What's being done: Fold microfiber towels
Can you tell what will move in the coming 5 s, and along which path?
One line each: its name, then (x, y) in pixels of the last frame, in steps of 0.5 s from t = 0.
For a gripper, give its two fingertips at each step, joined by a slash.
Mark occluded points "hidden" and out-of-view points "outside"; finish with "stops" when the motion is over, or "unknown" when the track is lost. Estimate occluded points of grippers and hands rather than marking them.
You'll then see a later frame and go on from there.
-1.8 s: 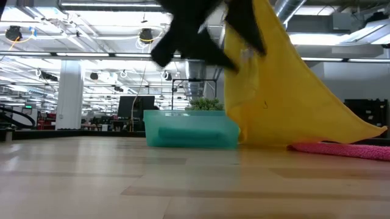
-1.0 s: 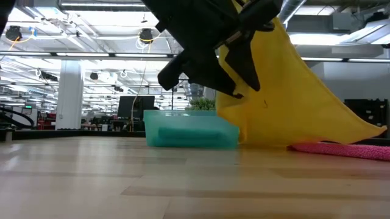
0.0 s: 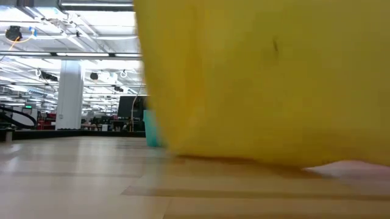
yellow microfiber towel: (268, 58) (233, 58) (199, 58) (167, 52) (178, 62) (186, 69) (188, 87) (188, 107) (188, 125) (183, 130) (186, 134)
robot's left gripper: outside outside outside outside outside outside outside (5, 27)/(5, 27) (41, 82)/(41, 82) (50, 74)/(50, 74) (50, 79)/(50, 79)
robot's right gripper: outside outside outside outside outside outside outside (318, 28)/(318, 29) (308, 69)/(308, 69) (299, 91)/(299, 91) (315, 103)/(315, 103)

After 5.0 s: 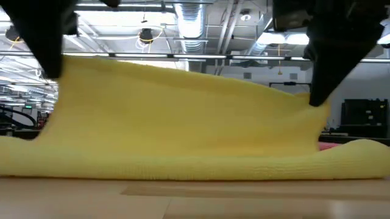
yellow microfiber towel: (186, 134) (190, 145) (186, 144) (188, 147) (188, 151) (189, 151) (189, 152) stops
robot's left gripper: (50, 79)/(50, 79) (58, 108)/(58, 108) (49, 109)/(49, 109) (63, 109)/(63, 109) (77, 122)/(77, 122) (94, 123)/(96, 124) (78, 121)/(81, 124) (68, 82)/(67, 80) outside (48, 70)/(29, 65) (28, 87)/(5, 85)
robot's right gripper: (315, 103)/(315, 103) (306, 106)/(306, 106) (290, 108)/(290, 108) (292, 118)/(292, 118) (282, 121)/(282, 120) (279, 123)/(280, 123) (271, 124)/(275, 124) (279, 79)/(277, 85) (380, 34)/(342, 57) outside/(357, 155) outside/(367, 159)

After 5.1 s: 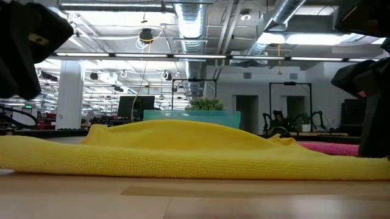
robot's left gripper: (30, 96)/(9, 96) (13, 138)/outside (5, 153)/outside outside (5, 103)/outside outside outside outside outside outside outside
robot's right gripper: outside/(366, 158) outside/(369, 159) outside/(378, 153) outside/(375, 164) outside/(378, 170) outside/(385, 166) outside/(383, 159) outside/(381, 166) outside/(381, 168) outside/(379, 159) outside/(379, 169)

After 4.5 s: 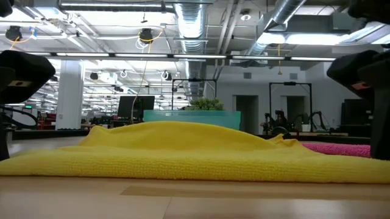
yellow microfiber towel: (190, 155) (190, 147) (190, 139) (190, 133) (191, 135) (191, 138) (191, 140) (191, 142) (191, 144) stops
robot's left gripper: outside outside outside outside (59, 107)/(59, 107) (99, 106)/(99, 106) (103, 117)/(103, 117) (107, 117)/(105, 122) (124, 66)/(126, 64) (121, 120)/(121, 120) (119, 150)/(119, 150)
robot's right gripper: outside/(379, 159) outside/(379, 169) outside outside (311, 101)/(311, 101) (300, 111)/(300, 111) (287, 115)/(287, 115) (283, 121)/(283, 120) (258, 85)/(260, 89) (266, 113)/(267, 115) (290, 145)/(291, 146)

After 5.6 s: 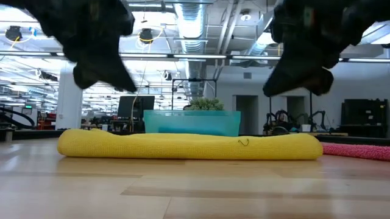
yellow microfiber towel: (191, 145) (194, 147) (200, 147) (200, 147) (207, 148) (195, 148) (169, 150) (164, 151) (169, 151) (169, 147) (171, 141)
robot's left gripper: (134, 93)/(134, 93) (122, 142)/(122, 142) (107, 147)/(107, 147) (188, 83)/(188, 83) (191, 151)/(191, 151) (182, 156)/(182, 156) (173, 145)/(173, 145) (196, 128)/(196, 128) (192, 164)/(192, 164) (189, 168)/(189, 168) (193, 165)/(193, 165)
robot's right gripper: (266, 93)/(268, 97) (296, 156)/(297, 158) (311, 152)/(312, 155) (271, 105)/(273, 109) (270, 146)/(273, 148) (289, 101)/(296, 110) (299, 126)/(314, 138) (284, 139)/(297, 147) (285, 154)/(296, 159) (267, 117)/(268, 118) (250, 88)/(251, 89)

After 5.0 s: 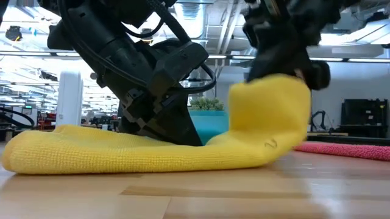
yellow microfiber towel: (171, 141) (175, 150) (176, 152) (177, 153) (178, 155) (189, 148) (210, 135) (216, 130) (208, 128) (205, 128) (202, 128)
robot's left gripper: (193, 165)/(193, 165) (193, 166)/(193, 166) (193, 166)/(193, 166) (194, 165)/(194, 165) (188, 124)/(188, 124) (187, 175)/(187, 175) (208, 160)/(208, 160) (194, 125)/(194, 125) (84, 88)/(84, 88) (88, 172)/(88, 172) (140, 150)/(140, 150)
robot's right gripper: (250, 88)/(251, 89) (295, 112)/(305, 118) (291, 150)/(307, 152) (303, 159)/(305, 159) (308, 154)/(309, 154) (272, 116)/(273, 116) (231, 54)/(231, 55) (226, 74)/(227, 76) (213, 63)/(214, 65) (188, 78)/(191, 81) (177, 76)/(180, 79)

